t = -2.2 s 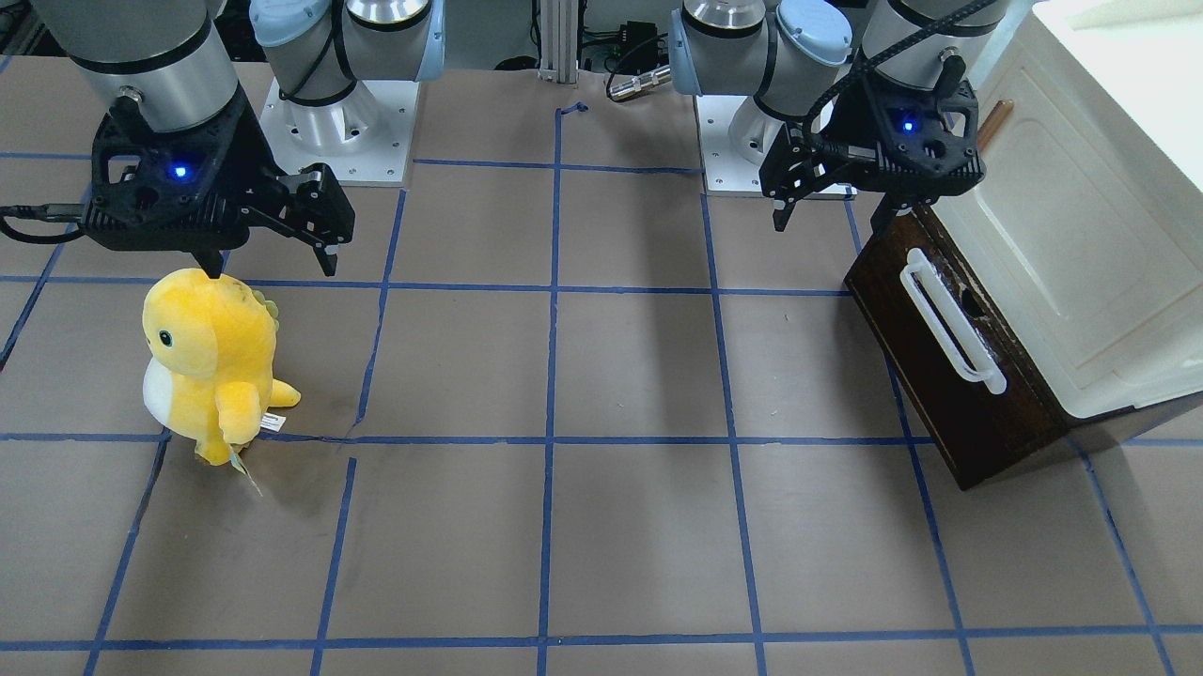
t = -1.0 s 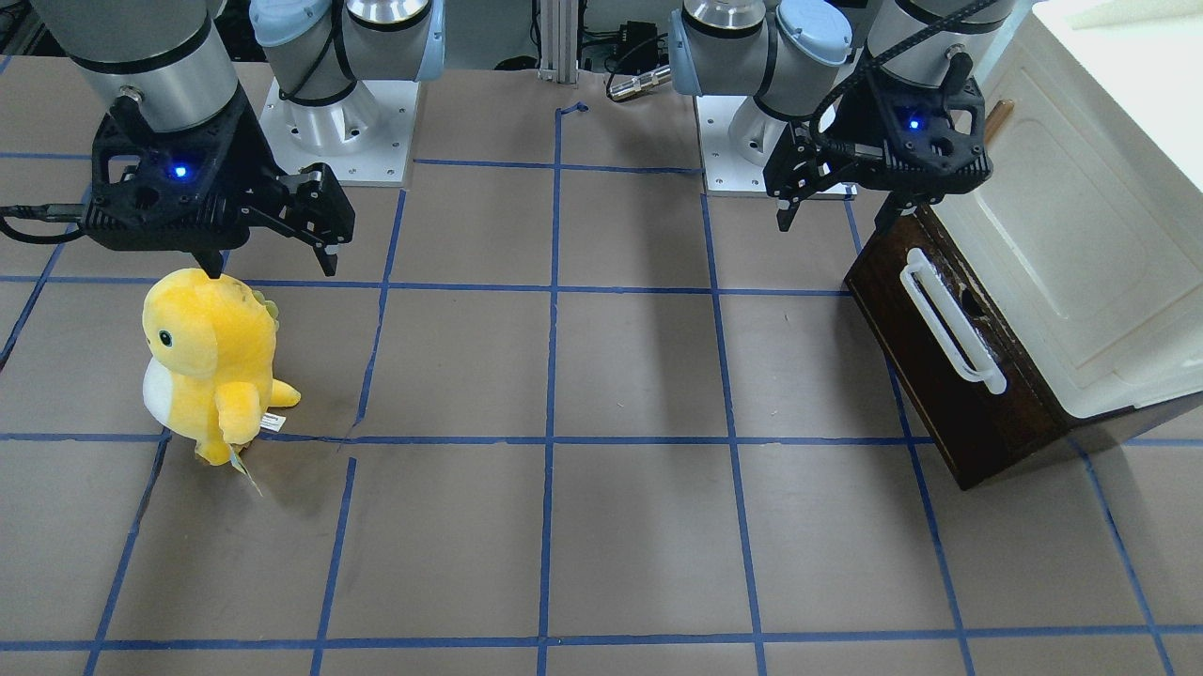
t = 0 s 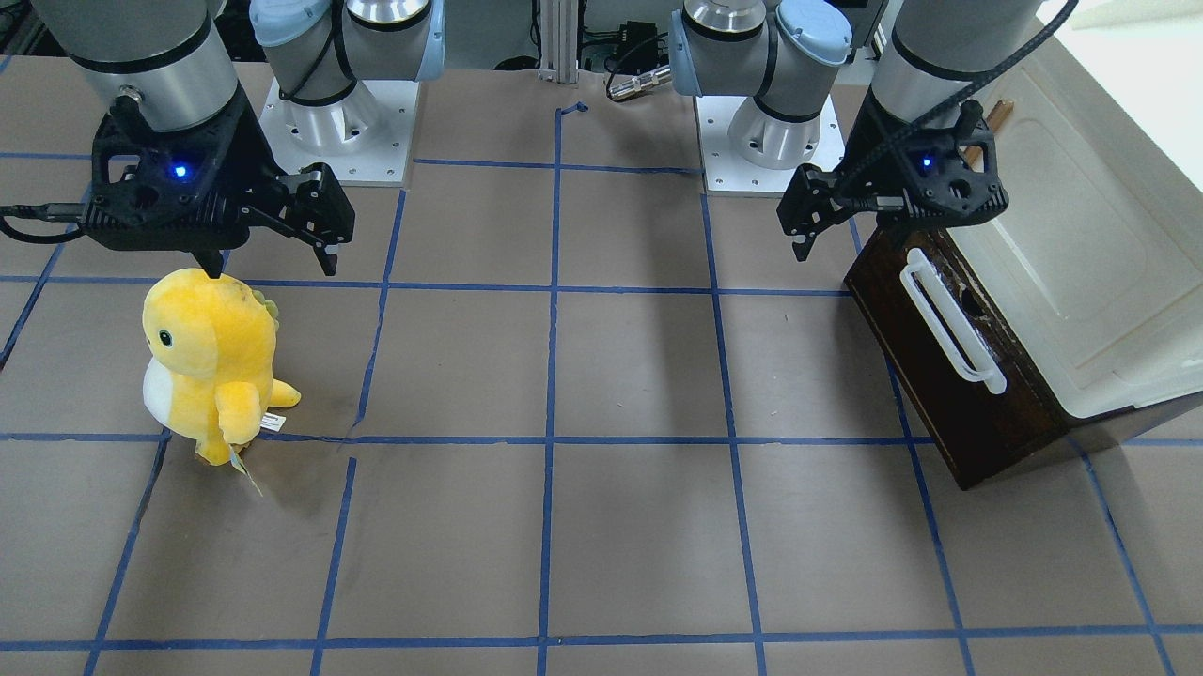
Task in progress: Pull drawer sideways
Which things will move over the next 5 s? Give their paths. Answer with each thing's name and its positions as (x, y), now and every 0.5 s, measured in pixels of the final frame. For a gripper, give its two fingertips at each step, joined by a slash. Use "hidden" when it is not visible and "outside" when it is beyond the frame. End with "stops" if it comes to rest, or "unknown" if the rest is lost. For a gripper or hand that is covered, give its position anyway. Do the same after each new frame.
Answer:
robot's left gripper: (884, 243)/(800, 251) (895, 267)/(819, 295) (910, 296)/(838, 330) (926, 325)/(854, 358) (936, 334)/(876, 360) (940, 328)/(882, 352) (940, 326)/(884, 353) (948, 323)/(894, 351) (953, 322)/(905, 347) (949, 323)/(907, 345) (944, 325)/(913, 341)

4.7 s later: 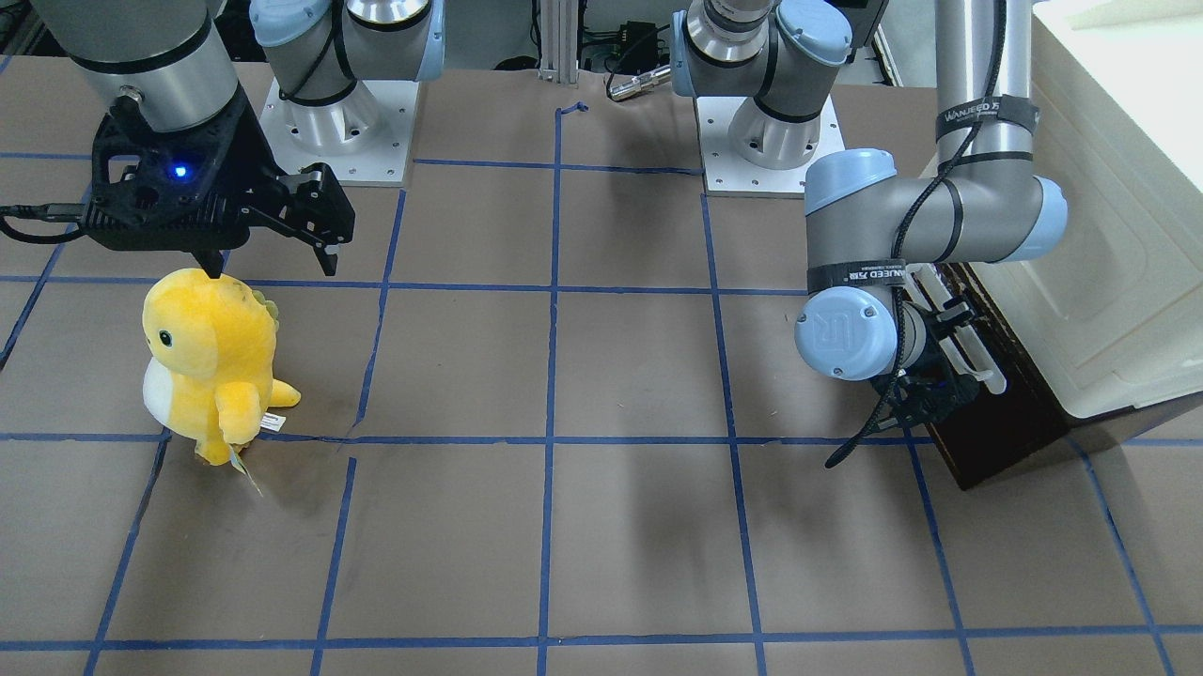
robot's left gripper: (947, 324)/(910, 343) (944, 325)/(913, 341) (944, 324)/(913, 340) (949, 325)/(917, 341) (951, 321)/(920, 338) (954, 324)/(923, 341) (951, 326)/(924, 341) (947, 327)/(934, 333) (945, 329)/(933, 335) (937, 332)/(926, 338) (931, 333)/(919, 339)

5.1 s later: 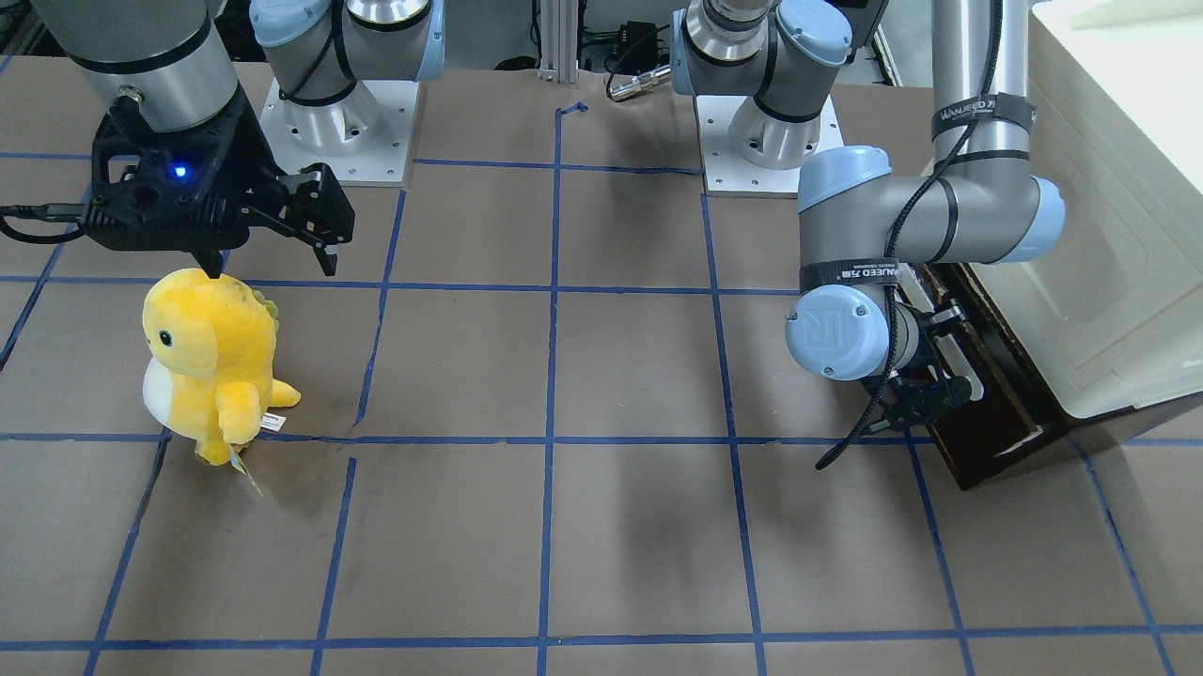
dark wooden drawer with white handle: (1019, 329) (1010, 331) (1001, 333) (993, 335) (985, 337) (978, 339) (972, 340) (967, 341) (960, 343) (954, 344) (947, 346)
robot's left gripper: (929, 333)/(918, 339) (920, 333)/(908, 339) (909, 336)/(898, 342) (897, 343)/(886, 349) (890, 345)/(878, 351) (888, 342)/(876, 349) (880, 343)/(869, 349) (874, 344)/(863, 351) (865, 347)/(854, 354) (857, 349)/(844, 357) (867, 338)/(815, 368)

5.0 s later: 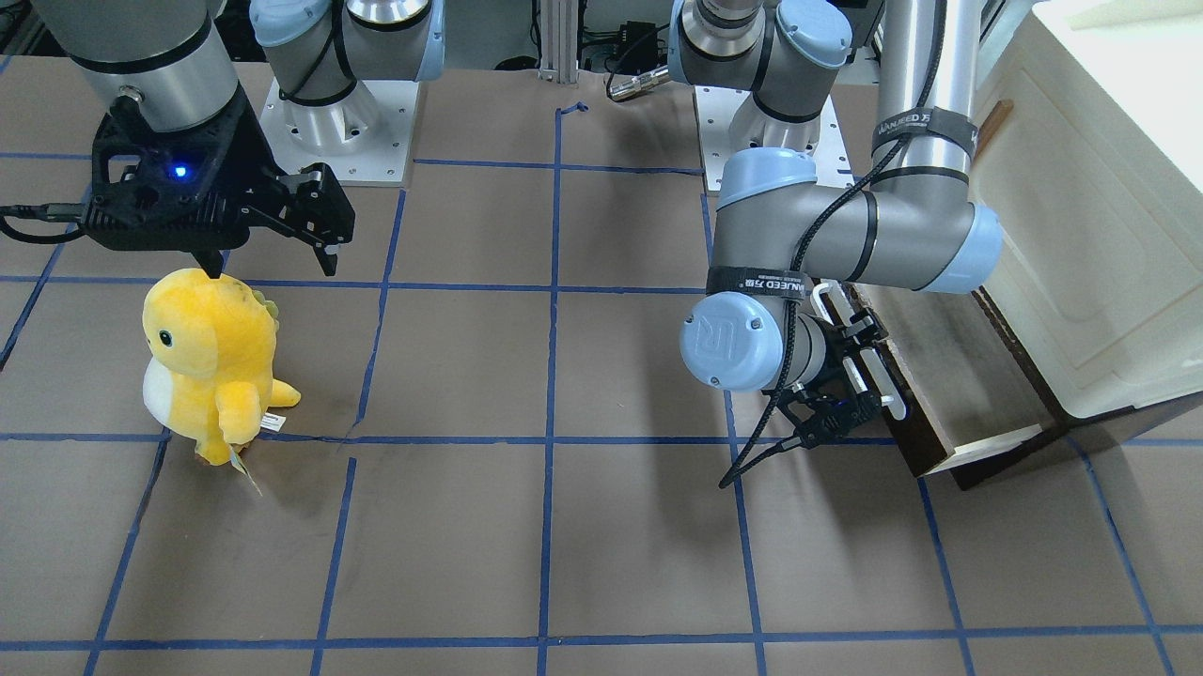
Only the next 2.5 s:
robot's left gripper: (866, 340)/(820, 367) (843, 328)/(770, 365) (823, 290)/(735, 311) (857, 241)/(760, 246) (881, 232)/(785, 227) (863, 235)/(771, 226)

